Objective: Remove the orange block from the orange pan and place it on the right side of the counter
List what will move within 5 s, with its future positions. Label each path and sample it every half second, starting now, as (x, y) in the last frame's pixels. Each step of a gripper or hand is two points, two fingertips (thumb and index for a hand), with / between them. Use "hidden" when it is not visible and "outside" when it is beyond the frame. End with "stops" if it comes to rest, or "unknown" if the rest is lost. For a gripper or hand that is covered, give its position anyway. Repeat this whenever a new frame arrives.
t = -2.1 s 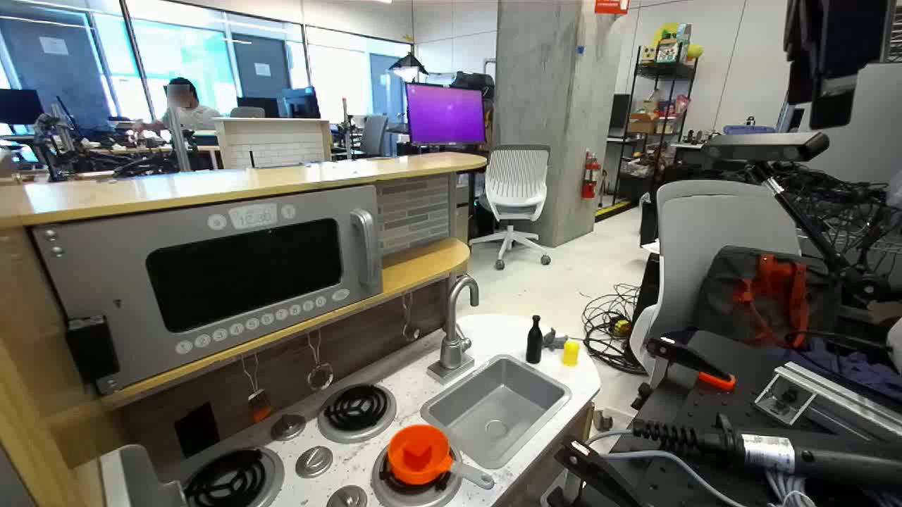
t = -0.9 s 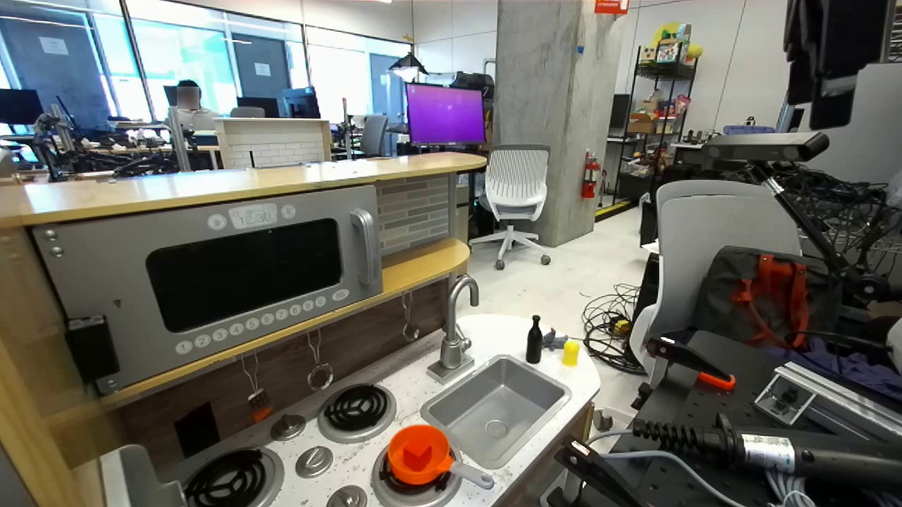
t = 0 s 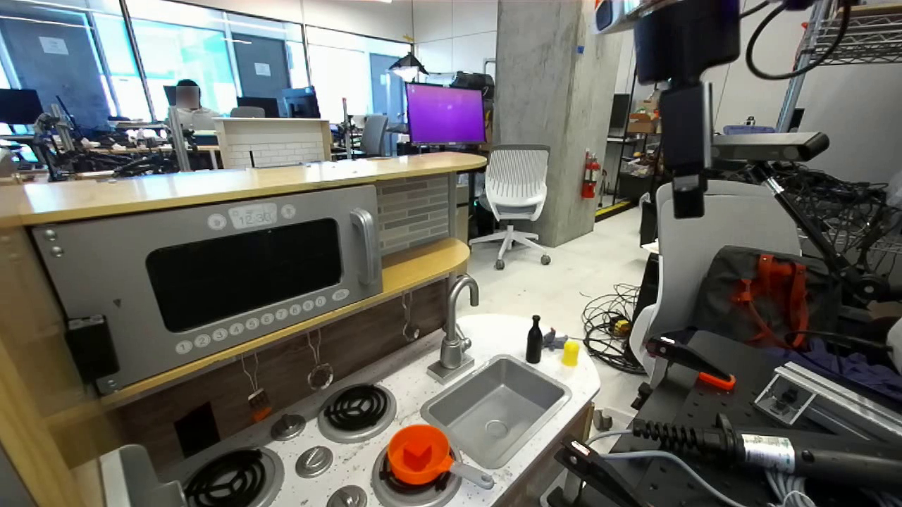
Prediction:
orange block: (417, 455) (417, 455) (417, 455) (417, 455) (417, 455) (417, 455) (417, 455) (418, 454) (419, 451) (415, 438) (454, 432)
hand holding controller: outside (877, 204)/(873, 223) (806, 249)/(803, 265) (786, 273)/(781, 287) (774, 287)/(767, 303) (767, 294)/(760, 311) (767, 294)/(761, 311) (783, 286)/(775, 302) (812, 267)/(803, 282) (850, 252)/(841, 264) outside
gripper: (696, 193)/(690, 216) (580, 265)/(547, 287) (512, 344)/(470, 373) (463, 376)/(418, 406) (445, 409)/(401, 441) (437, 420)/(393, 453) (436, 428)/(399, 458) (427, 441)/(411, 454) (427, 441)/(412, 453) (416, 428)/(400, 441) (447, 416)/(432, 429)

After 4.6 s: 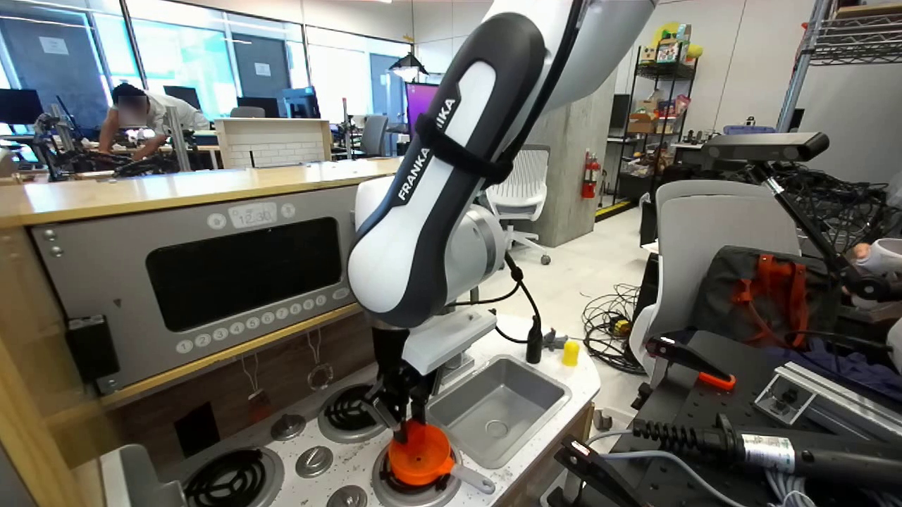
orange block: (414, 435) (464, 431) (523, 414) (561, 383) (587, 355) (595, 342) (591, 340) (585, 345) (582, 349) (577, 358) (579, 368)
hand holding controller: (858, 249)/(848, 261) outside (892, 258)/(884, 269) (891, 256)/(882, 269) (886, 268)/(875, 277) (878, 277)/(866, 283) (871, 286)/(859, 289) (869, 293)/(856, 295) (869, 293)/(855, 296) (868, 302)/(855, 308) (863, 306)/(851, 316)
gripper: (418, 426)/(402, 439) (461, 416)/(446, 428) (533, 411)/(518, 421) (571, 375)/(556, 381) (595, 350)/(579, 352) (610, 335)/(594, 335) (599, 336)/(582, 336) (594, 343)/(579, 343) (593, 346)/(577, 345) (583, 356)/(567, 354) (589, 368)/(573, 365)

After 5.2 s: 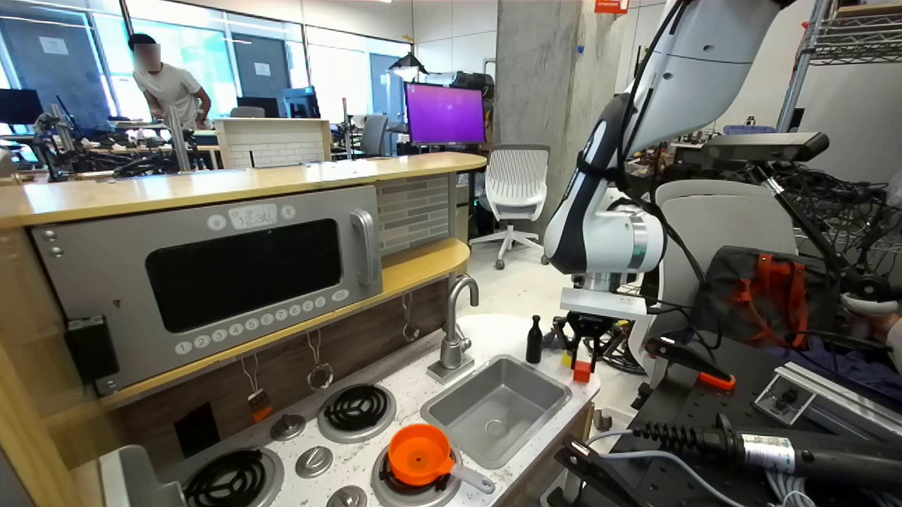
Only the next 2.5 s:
gripper: (591, 370)/(575, 368) (602, 370)/(568, 364) (598, 367)/(552, 358) (586, 361)/(537, 359) (561, 332)/(514, 345) (560, 338)/(517, 358)

